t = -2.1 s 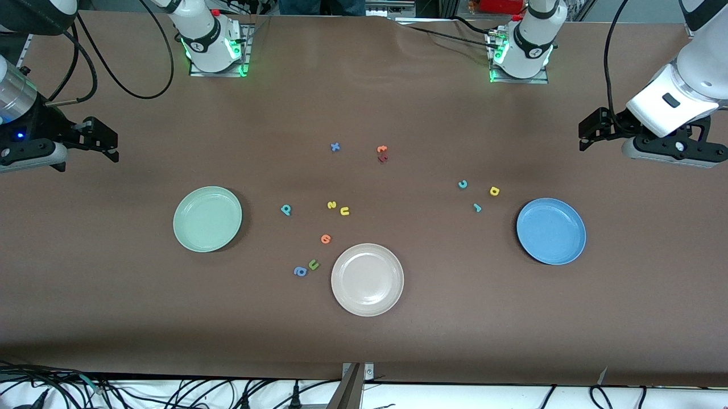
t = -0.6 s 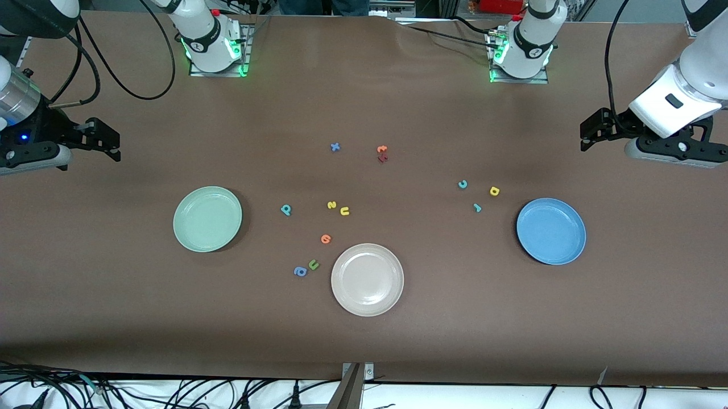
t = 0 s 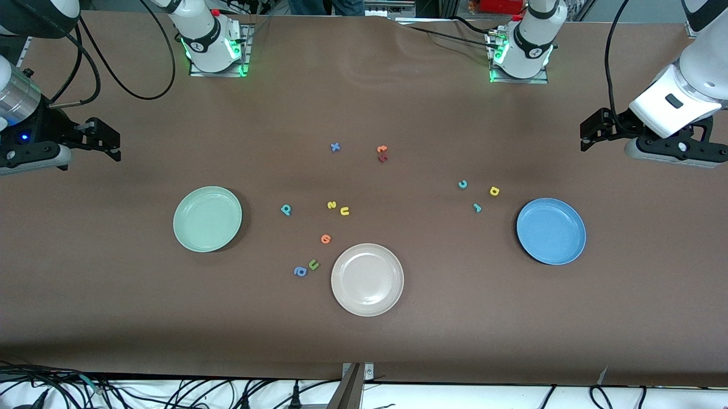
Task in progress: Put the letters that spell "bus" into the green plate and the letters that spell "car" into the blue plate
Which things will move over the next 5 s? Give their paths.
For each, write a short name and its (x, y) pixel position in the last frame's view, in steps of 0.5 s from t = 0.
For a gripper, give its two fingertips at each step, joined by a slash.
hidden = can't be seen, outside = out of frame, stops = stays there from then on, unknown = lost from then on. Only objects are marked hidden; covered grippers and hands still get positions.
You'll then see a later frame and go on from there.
robot's left gripper: (584, 146)/(631, 153) (584, 146)/(631, 153) (584, 146)/(631, 153) (584, 146)/(631, 153) (584, 146)/(631, 153) (584, 146)/(631, 153) (584, 146)/(631, 153) (583, 148)/(629, 155) (583, 149)/(629, 155) (554, 167)/(596, 175) (501, 185)/(536, 197)
robot's right gripper: (70, 167)/(118, 158) (70, 167)/(118, 158) (70, 167)/(118, 158) (70, 167)/(118, 158) (70, 167)/(118, 158) (70, 167)/(118, 158) (70, 167)/(118, 158) (72, 167)/(120, 159) (80, 171)/(126, 162) (85, 173)/(130, 163) (110, 180)/(152, 163)

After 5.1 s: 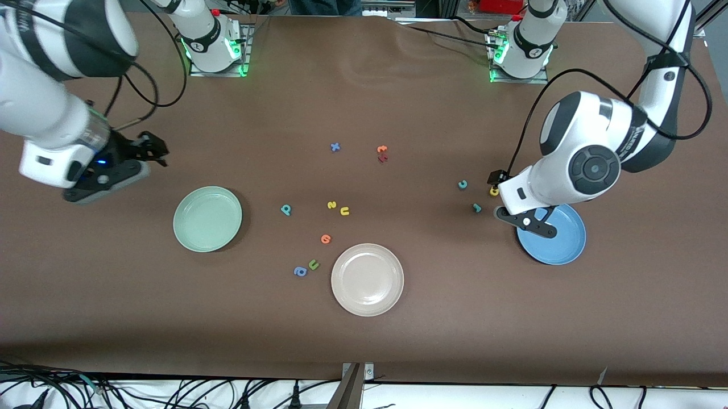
robot's left gripper: (497, 185)/(531, 198) (486, 195)/(516, 207) (483, 189)/(510, 199) (484, 186)/(507, 195) (487, 189)/(501, 194) (490, 191)/(498, 194) (516, 199)/(525, 203) (548, 212)/(557, 216) (545, 221)/(556, 226) (520, 218)/(549, 234) (475, 207)/(505, 218)
robot's right gripper: (122, 182)/(163, 164) (180, 218)/(214, 196) (219, 227)/(247, 205) (246, 221)/(270, 199) (262, 221)/(285, 202) (269, 216)/(290, 198) (272, 216)/(291, 197) (276, 218)/(294, 199) (278, 218)/(295, 201) (284, 215)/(291, 208) (277, 217)/(283, 211)

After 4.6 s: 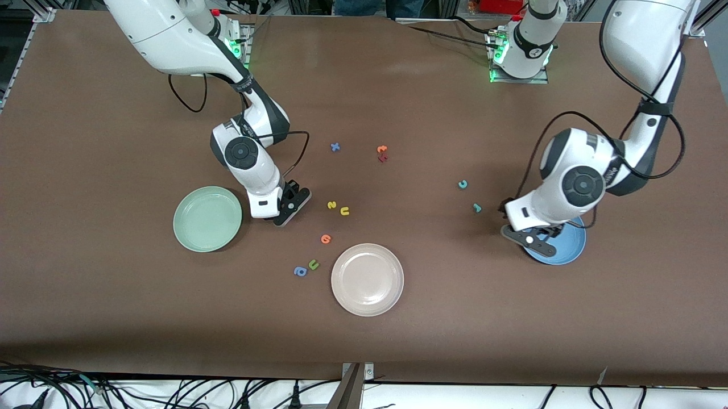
robot's left gripper: (508, 215)/(538, 230) (465, 204)/(495, 214) (458, 206)/(486, 214) (459, 206)/(486, 214) (468, 207)/(494, 214) (476, 209)/(485, 211) (477, 209)/(484, 211) (478, 209)/(485, 210) (498, 214)/(506, 216) (544, 229)/(552, 232) (529, 222)/(552, 232)
robot's right gripper: (284, 215)/(291, 208) (266, 218)/(272, 212) (207, 226)/(214, 219) (195, 223)/(202, 218) (201, 225)/(211, 219) (208, 225)/(224, 218) (258, 211)/(284, 209) (295, 203)/(319, 207) (313, 207)/(338, 205) (318, 208)/(340, 200) (321, 207)/(340, 200)

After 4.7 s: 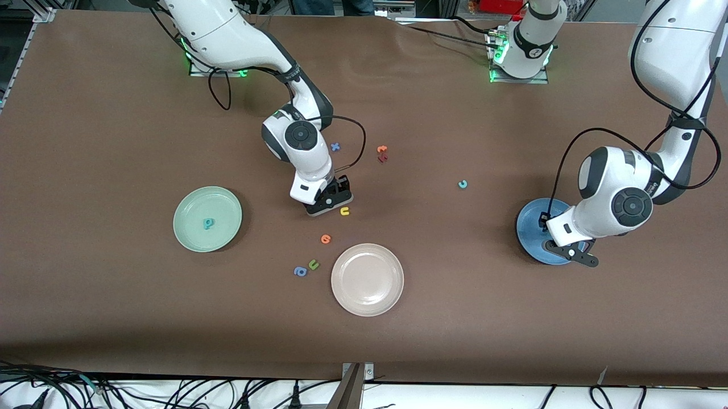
teal letter c: (462, 184) (462, 184) (462, 184) hidden hidden hidden hidden hidden hidden hidden (561, 241)
robot's left gripper: (545, 228)/(557, 233) (504, 213)/(533, 225) (469, 192)/(498, 201) (454, 185)/(481, 190) (450, 181)/(476, 181) (456, 181)/(468, 181) (456, 184)/(467, 184) (456, 184)/(466, 184) (464, 187)/(472, 187) (520, 202)/(529, 204) (552, 220)/(566, 224)
robot's right gripper: (320, 207)/(340, 199) (327, 206)/(338, 201) (328, 207)/(336, 204) (295, 216)/(303, 211) (217, 227)/(225, 221) (207, 226)/(215, 219) (203, 229)/(222, 215) (268, 216)/(289, 210) (311, 218)/(333, 214) (330, 223)/(351, 219) (337, 219)/(358, 215)

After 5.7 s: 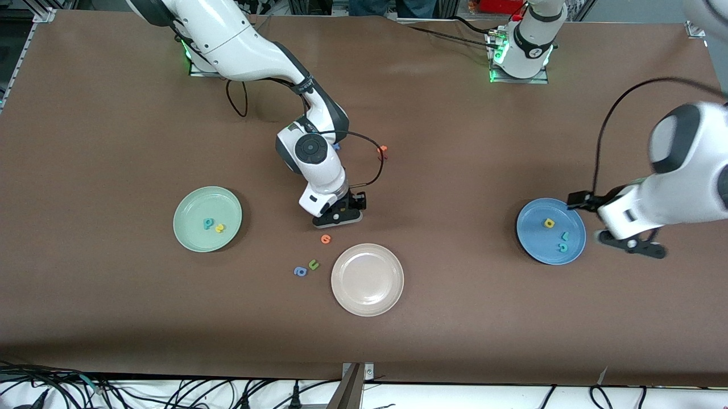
robot's left gripper: (570, 206)/(606, 216) (607, 181)/(655, 192) (609, 172)/(654, 178) (591, 149)/(635, 155) stops
robot's right gripper: (338, 217)/(358, 213) (338, 217)/(356, 214) (337, 217)/(355, 214) (341, 215)/(352, 213) (325, 216)/(334, 214) (245, 221)/(255, 216) (196, 228)/(205, 223) (202, 226)/(211, 220) (194, 229)/(214, 217) (157, 219)/(193, 202) (86, 220)/(133, 204)

